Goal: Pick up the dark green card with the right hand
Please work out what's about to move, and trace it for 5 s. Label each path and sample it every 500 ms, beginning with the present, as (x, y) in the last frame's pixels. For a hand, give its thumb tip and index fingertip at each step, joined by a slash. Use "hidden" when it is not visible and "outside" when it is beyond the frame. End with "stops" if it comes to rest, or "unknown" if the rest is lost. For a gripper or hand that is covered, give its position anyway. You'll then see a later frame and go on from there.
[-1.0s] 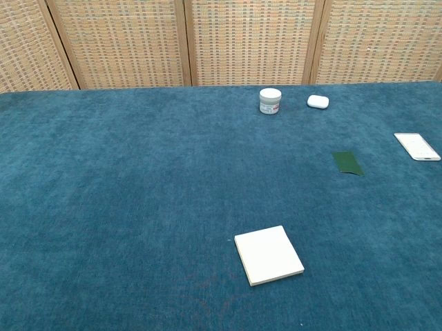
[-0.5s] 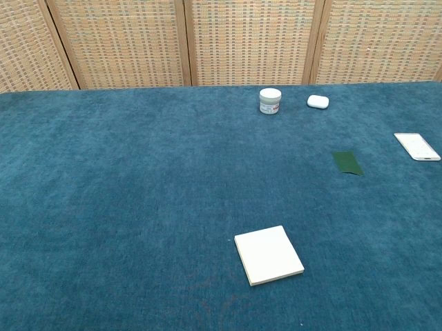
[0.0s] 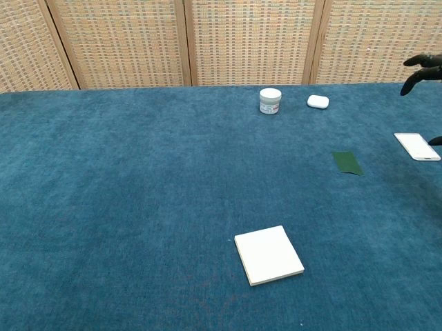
five-fingered robot hand: (429, 143)/(402, 94) (379, 153)/(360, 124) (365, 170)/(348, 144) (356, 174)/(339, 149) (353, 169)/(338, 144) (347, 134)/(336, 105) (343, 170)/(331, 143) (346, 175)/(335, 152) (350, 171)/(345, 155) (350, 170)/(349, 162) (349, 163)/(351, 159)

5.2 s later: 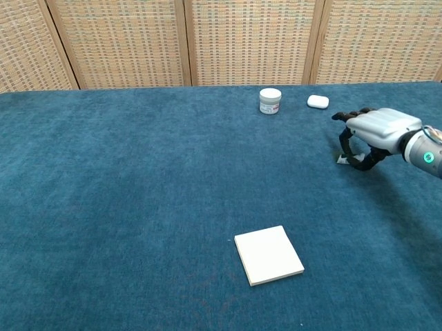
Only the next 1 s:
dark green card: (347, 158) (352, 79) (354, 100)
five-fingered robot hand: (349, 160)/(352, 157) (358, 71)/(362, 67) (359, 83)/(350, 16)

